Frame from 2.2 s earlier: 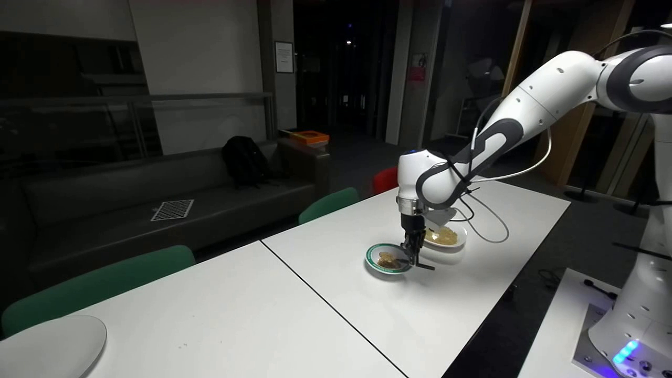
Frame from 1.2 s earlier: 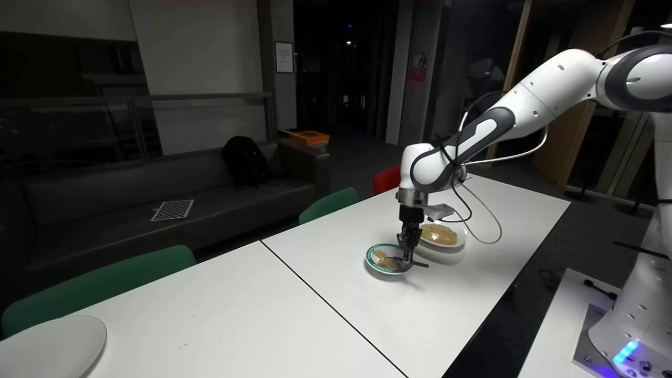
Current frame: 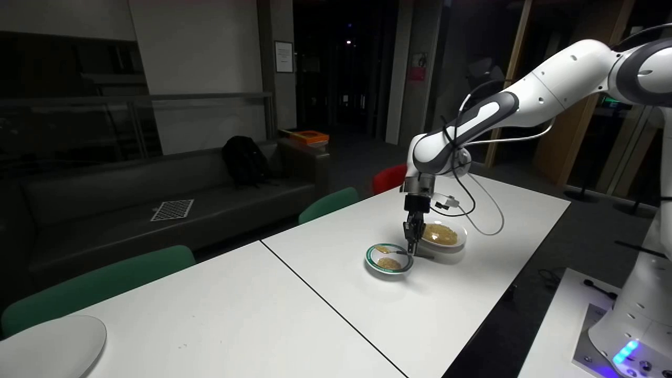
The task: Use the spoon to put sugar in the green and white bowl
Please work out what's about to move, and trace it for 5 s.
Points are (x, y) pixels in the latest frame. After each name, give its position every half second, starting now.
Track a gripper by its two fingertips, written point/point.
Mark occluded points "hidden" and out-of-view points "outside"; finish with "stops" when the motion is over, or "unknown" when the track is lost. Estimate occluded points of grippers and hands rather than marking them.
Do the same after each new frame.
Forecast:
metal spoon with black handle: (404, 253) (404, 247) (405, 243) (407, 239) (410, 237) (412, 237) (413, 240) (415, 242) stops
gripper: (412, 254)/(411, 255) (413, 248)/(411, 248) (413, 244)/(412, 244) (415, 241)/(414, 241) (418, 238)/(417, 238) (420, 239)/(419, 238) (421, 242)/(420, 241) (420, 245)/(419, 244) (423, 245)/(423, 244) stops

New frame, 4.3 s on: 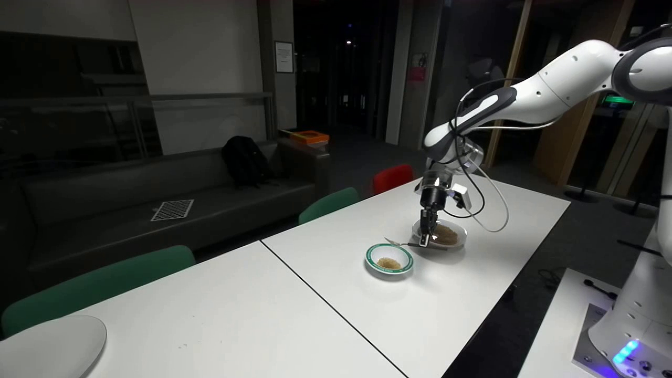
metal spoon with black handle: (417, 245) (417, 246) (417, 245) (415, 244) (414, 244) (413, 243) (412, 241) (411, 240) (410, 237) (408, 234) (406, 224)
gripper: (424, 248)/(423, 247) (426, 250)/(425, 249) (426, 248)/(425, 246) (424, 248)/(423, 246) (422, 247)/(422, 245) (423, 246)/(422, 244) (426, 244)/(425, 242) (421, 244)/(420, 241) (418, 241)/(418, 239) (416, 238)/(416, 236) (415, 228)/(415, 226)

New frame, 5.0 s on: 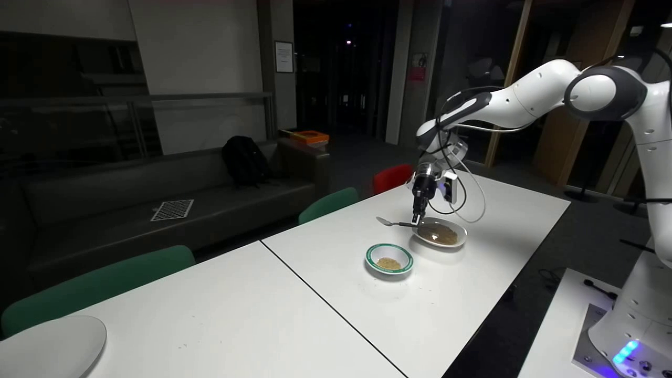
metal spoon with black handle: (406, 224) (415, 220) (428, 209) (447, 210) (460, 220) (470, 231) (468, 239) (463, 241) (459, 240) stops
gripper: (415, 228)/(415, 226) (422, 223)/(422, 222) (434, 212)/(434, 211) (454, 212)/(454, 211) (474, 222)/(473, 222) (481, 230)/(479, 231) (478, 242)/(476, 242) (471, 242)/(469, 242) (468, 240)/(466, 240) (471, 242)/(463, 244) (469, 235)/(456, 238)

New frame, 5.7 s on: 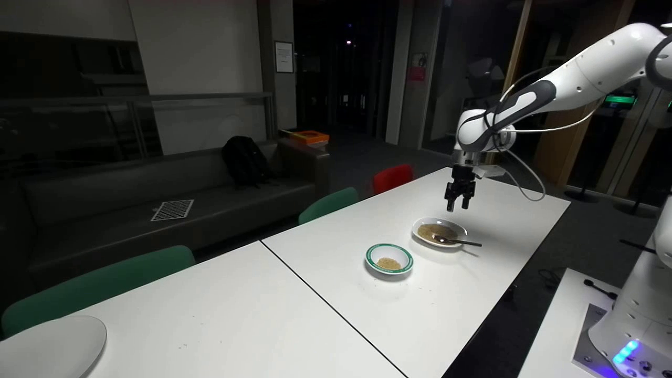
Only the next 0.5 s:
gripper: (464, 208)/(450, 212) (471, 196)/(457, 201)

